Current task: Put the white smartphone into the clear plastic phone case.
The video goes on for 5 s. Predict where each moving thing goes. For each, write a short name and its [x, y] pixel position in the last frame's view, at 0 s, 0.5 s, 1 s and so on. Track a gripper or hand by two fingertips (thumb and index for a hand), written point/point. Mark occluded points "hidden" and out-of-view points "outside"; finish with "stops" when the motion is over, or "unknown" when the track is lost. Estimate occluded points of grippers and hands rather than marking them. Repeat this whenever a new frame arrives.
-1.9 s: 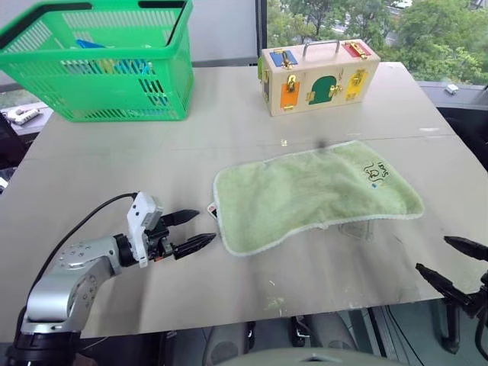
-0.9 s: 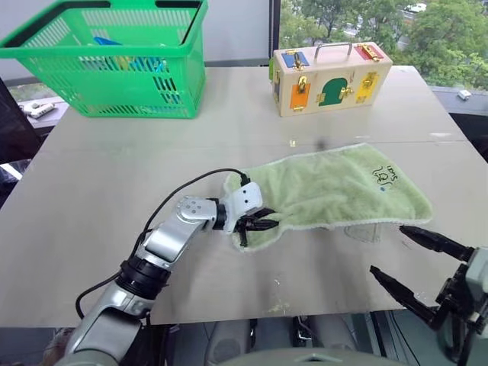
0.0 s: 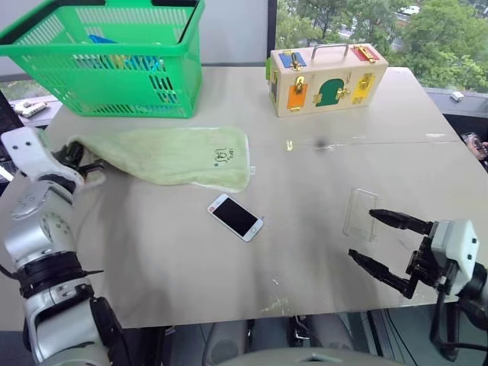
light green towel: [168, 157] [159, 162] stops
white smartphone: [232, 219] [232, 219] [232, 219] [232, 219] [232, 219] [232, 219] [232, 219] [232, 219] [232, 219] [256, 237] [265, 237]
clear plastic phone case: [360, 215] [360, 215] [360, 215] [360, 214] [343, 207] [314, 197] [286, 186] stops
left gripper: [78, 142]/[82, 146] [165, 159]/[180, 172] [228, 177]/[238, 205] [242, 189]/[248, 223] [235, 197]/[241, 231] [223, 202]/[232, 234] [211, 207]/[223, 237] [206, 200]/[214, 218] [204, 194]/[205, 197] [223, 230]/[225, 233] [225, 225]/[226, 228]
right gripper: [369, 212]/[348, 251] [370, 218]/[347, 251] [365, 210]/[338, 231] [364, 204]/[334, 220] [344, 200]/[320, 213] [312, 195]/[298, 204] [281, 190]/[277, 194] [283, 190]/[276, 207] [287, 190]/[277, 221] [291, 202]/[281, 233] [279, 219]/[278, 254]
human hand: [473, 139]/[466, 137] [473, 137]/[466, 135] [475, 135]/[468, 131] [470, 134]/[469, 138] [465, 134]/[467, 140] [461, 135]/[464, 140] [457, 136]/[461, 141] [457, 136]/[461, 141] [458, 136]/[462, 141] [463, 139]/[467, 145] [462, 134]/[465, 141]

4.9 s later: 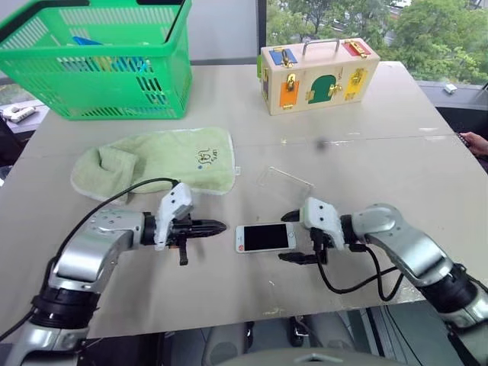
white smartphone: [265, 237] [264, 235] [306, 233] [349, 231] [361, 230] [360, 222] [335, 216] [307, 221] [298, 223] [297, 220] [294, 215]
clear plastic phone case: [287, 185] [287, 185] [289, 186] [291, 187] [285, 194] [284, 210] [282, 221] [281, 224] [281, 224] [280, 222] [277, 218]
left gripper: [226, 225]/[226, 228] [223, 223]/[225, 226] [255, 206]/[257, 216] [287, 188]/[289, 206] [285, 200]/[286, 210] [284, 220]/[286, 224] [270, 216]/[275, 235] [240, 218]/[249, 247] [235, 221]/[247, 251] [229, 218]/[243, 249] [209, 202]/[229, 221]
right gripper: [281, 219]/[278, 255] [274, 219]/[274, 249] [320, 223]/[313, 250] [366, 226]/[351, 251] [379, 227]/[361, 250] [379, 218]/[362, 245] [350, 207]/[342, 238] [318, 206]/[318, 237] [307, 207]/[310, 237] [305, 204]/[309, 233] [303, 201]/[305, 228]
human hand: [461, 134]/[467, 143] [463, 131]/[457, 136] [468, 132]/[463, 138] [473, 133]/[468, 139] [473, 133]/[469, 138] [474, 134]/[470, 140] [472, 134]/[467, 139] [474, 134]/[468, 139] [473, 135]/[468, 140] [472, 131]/[466, 139] outside

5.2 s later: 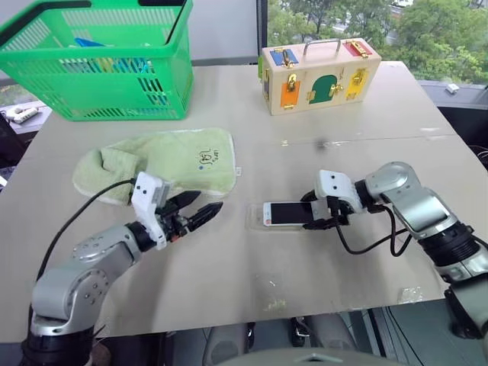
left gripper: [201, 192]/[223, 203] [200, 212]/[217, 230] [199, 229]/[212, 253] [200, 228]/[213, 253] [199, 227]/[212, 254] [198, 227]/[211, 254] [203, 221]/[216, 248] [214, 208]/[229, 236] [228, 194]/[244, 224] [208, 198]/[226, 218] [192, 220]/[209, 239]
right gripper: [301, 200]/[303, 226] [301, 203]/[301, 230] [300, 204]/[299, 233] [301, 199]/[298, 226] [297, 193]/[293, 219] [274, 202]/[273, 206] [266, 209]/[265, 213] [270, 219]/[269, 223] [277, 231]/[275, 235] [275, 230]/[274, 234] [265, 225]/[264, 229]

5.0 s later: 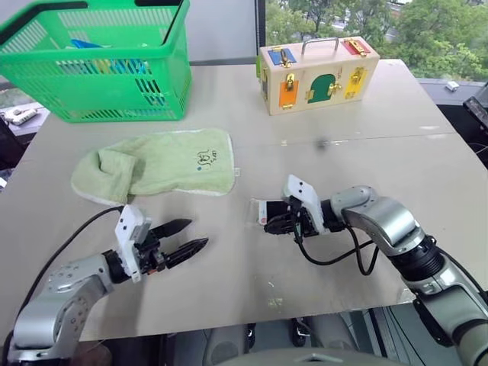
left gripper: [192, 220]/[209, 239] [189, 227]/[202, 250] [193, 222]/[207, 246] [195, 223]/[208, 248] [199, 221]/[213, 246] [197, 226]/[210, 252] [201, 219]/[214, 243] [205, 214]/[219, 239] [208, 210]/[223, 234] [209, 210]/[223, 235] [206, 214]/[220, 238]
right gripper: [265, 225]/[264, 229] [264, 214]/[263, 218] [265, 206]/[264, 210] [266, 212]/[265, 215] [272, 236]/[271, 239] [258, 226]/[256, 230] [262, 207]/[262, 211] [263, 205]/[262, 209] [264, 205]/[263, 208] [268, 218]/[267, 221] [266, 220]/[265, 223]

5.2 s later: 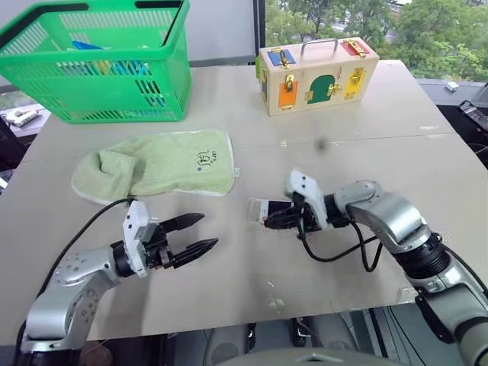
left gripper: [205, 215]/[219, 239] [208, 212]/[222, 236] [208, 214]/[222, 238] [210, 212]/[223, 237] [208, 214]/[221, 239] [207, 216]/[220, 241] [209, 215]/[223, 240] [212, 210]/[226, 235] [216, 207]/[230, 231] [221, 204]/[234, 229] [226, 202]/[239, 226]
right gripper: [265, 221]/[264, 224] [269, 205]/[268, 210] [266, 200]/[265, 205] [274, 213]/[273, 217] [272, 212]/[271, 216] [270, 211]/[269, 215] [263, 210]/[262, 214] [259, 208]/[258, 212] [256, 206]/[255, 210] [285, 204]/[283, 208] [314, 202]/[312, 206]

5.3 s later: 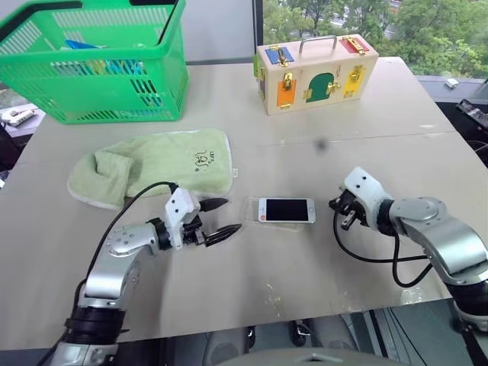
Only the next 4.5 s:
left gripper: [229, 201]/[242, 225] [234, 199]/[247, 222] [238, 198]/[251, 221] [237, 197]/[251, 220] [222, 206]/[235, 230] [223, 202]/[237, 226] [228, 190]/[243, 213] [228, 191]/[239, 208] [230, 207]/[234, 211] [240, 204]/[242, 207]
right gripper: [331, 201]/[329, 205] [315, 213]/[313, 217] [310, 215]/[309, 218] [305, 208]/[304, 211] [271, 197]/[270, 201] [262, 201]/[262, 205] [262, 197]/[262, 201] [279, 194]/[278, 198] [314, 208]/[313, 211] [312, 214]/[311, 218]

